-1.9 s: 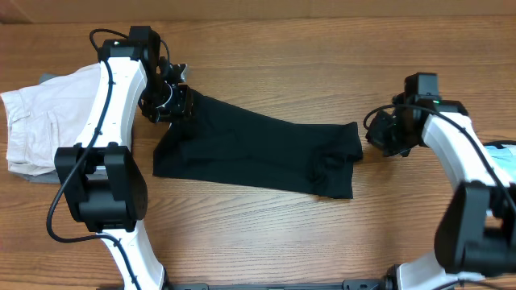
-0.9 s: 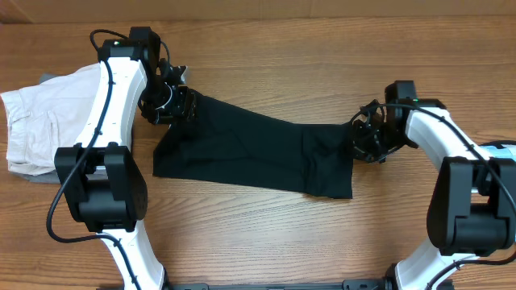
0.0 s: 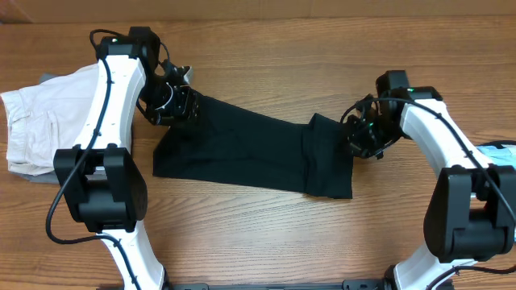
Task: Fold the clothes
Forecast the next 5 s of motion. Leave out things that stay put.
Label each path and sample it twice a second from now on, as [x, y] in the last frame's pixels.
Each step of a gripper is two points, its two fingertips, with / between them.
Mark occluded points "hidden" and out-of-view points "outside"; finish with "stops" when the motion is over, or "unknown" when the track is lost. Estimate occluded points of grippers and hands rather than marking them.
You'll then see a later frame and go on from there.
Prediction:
black garment: [252, 149] [252, 149] [252, 149] [252, 149] [252, 150] [253, 150] [253, 151] [253, 152] [251, 153] [254, 152] [263, 149]
robot's left gripper: [184, 124]/[203, 121] [188, 115]/[208, 113] stops
robot's right gripper: [336, 151]/[338, 152] [306, 181]/[308, 181] [333, 157]/[334, 157] [342, 196]/[342, 196] [343, 141]/[343, 141] [344, 133]/[344, 133] [348, 124]/[367, 136] [356, 153]/[375, 165] [336, 169]/[346, 175] [354, 170]/[354, 171] [370, 150]/[371, 150]

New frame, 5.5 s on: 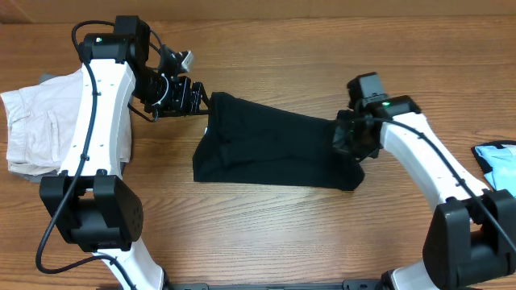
black garment: [272, 146] [257, 143] [248, 142] [239, 142] stops
robot's left gripper: [186, 113]/[211, 110] [186, 113]/[211, 110] [186, 113]/[211, 110] [186, 113]/[211, 110] [185, 113]/[212, 110] [185, 112]/[212, 109] [185, 113]/[212, 109] [183, 115]/[214, 111] [166, 118]/[203, 114] [174, 140]/[205, 134] [185, 143]/[210, 141]
robot's right gripper: [341, 149]/[341, 149] [304, 147]/[306, 147] [285, 146]/[288, 146] [262, 147]/[272, 147] [280, 129]/[283, 129] [257, 131]/[258, 131] [287, 139]/[289, 140] [258, 175]/[260, 176] [267, 149]/[269, 149] [295, 140]/[298, 141] [299, 143]/[301, 143]

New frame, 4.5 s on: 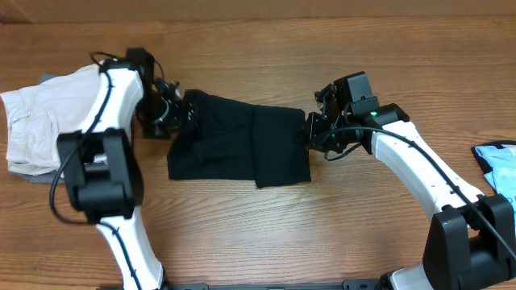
robot's left gripper: [174, 140]/[205, 134] [185, 143]/[210, 141] [195, 146]/[212, 146] [178, 138]/[205, 137] [204, 154]/[208, 154] [196, 128]/[203, 128] [190, 141]/[205, 140] [203, 149]/[203, 149] [202, 114]/[204, 114] [187, 122]/[199, 122] [196, 132]/[200, 132]
robot's right gripper: [295, 140]/[298, 141] [299, 143]/[301, 143] [300, 143]/[304, 144] [302, 144]/[307, 145] [303, 144]/[309, 145] [305, 144]/[311, 145] stops

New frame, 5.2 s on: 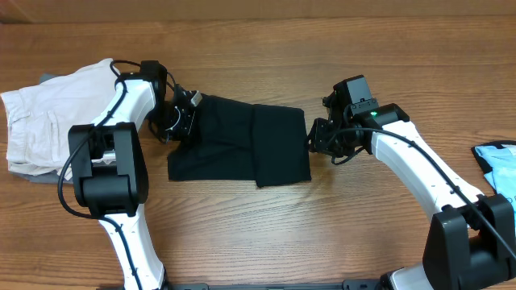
black garment: [239, 142] [239, 142] [239, 142] [240, 142] [240, 145] [222, 146] [225, 137] [237, 142] [249, 148] stops
robot's left gripper: [198, 139]/[201, 138] [168, 115]/[199, 111] [174, 141]/[202, 136] [192, 136]/[212, 132] [211, 144]/[213, 144] [182, 129]/[183, 128] [222, 120]/[233, 122] [250, 141]/[268, 143] [267, 141]/[287, 141] [251, 110]/[269, 110] [210, 100]/[232, 99]
robot's right gripper: [306, 144]/[315, 146] [306, 146]/[317, 148] [306, 146]/[317, 148] [306, 146]/[317, 148] [306, 146]/[317, 148] [309, 145]/[320, 148] [310, 145]/[321, 148] [309, 146]/[322, 149] [308, 146]/[324, 149] [295, 133]/[308, 135] [262, 127]/[277, 124]

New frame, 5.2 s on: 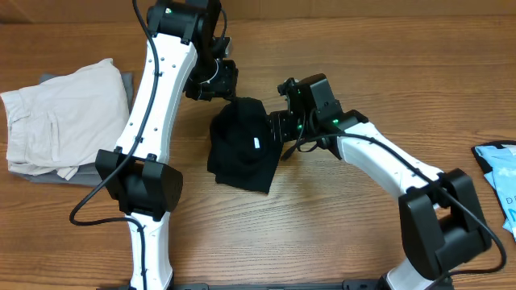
black garment: [245, 146] [250, 144] [252, 143] [252, 143] [252, 144] [256, 145] [266, 148] [275, 150] [277, 151] [284, 146] [289, 143]
robot's left gripper: [211, 98]/[233, 98] [209, 100]/[234, 100] [207, 100]/[235, 100] [205, 101]/[233, 102] [203, 101]/[233, 103] [200, 107]/[231, 109] [221, 122]/[244, 123] [238, 115]/[256, 119] [236, 116]/[254, 120] [230, 122]/[249, 126] [229, 121]/[248, 126]
robot's right gripper: [265, 126]/[278, 123] [308, 119]/[321, 121] [282, 149]/[294, 152] [248, 173]/[261, 174] [244, 170]/[256, 171] [292, 176]/[293, 177] [304, 172]/[304, 172] [320, 159]/[327, 160] [287, 121]/[305, 119] [295, 130]/[295, 130] [310, 117]/[319, 120]

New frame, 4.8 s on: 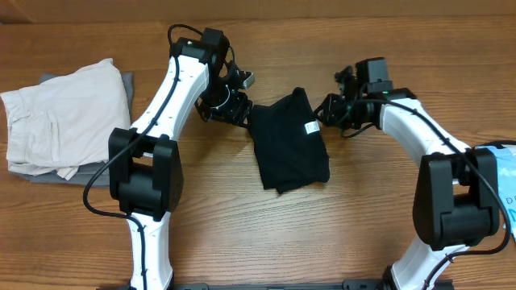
black garment: [289, 143] [289, 143] [289, 143] [289, 143] [299, 140] [303, 139] [292, 144] [272, 154] [264, 152] [256, 151] [250, 150]
robot's left gripper: [231, 121]/[249, 125] [228, 121]/[249, 125] [228, 122]/[248, 127] [227, 123]/[248, 127] [227, 121]/[249, 126] [242, 131]/[263, 133] [282, 167]/[287, 166] [226, 168]/[236, 167] [195, 134]/[216, 128] [199, 135]/[219, 129] [208, 146]/[222, 139]
robot's right gripper: [314, 115]/[322, 117] [293, 115]/[301, 117] [277, 119]/[286, 121] [278, 121]/[278, 121] [313, 107]/[319, 109] [327, 115]/[332, 117] [327, 119]/[332, 121] [320, 121]/[329, 124] [293, 143]/[293, 143] [297, 159]/[298, 159] [296, 159]/[298, 159]

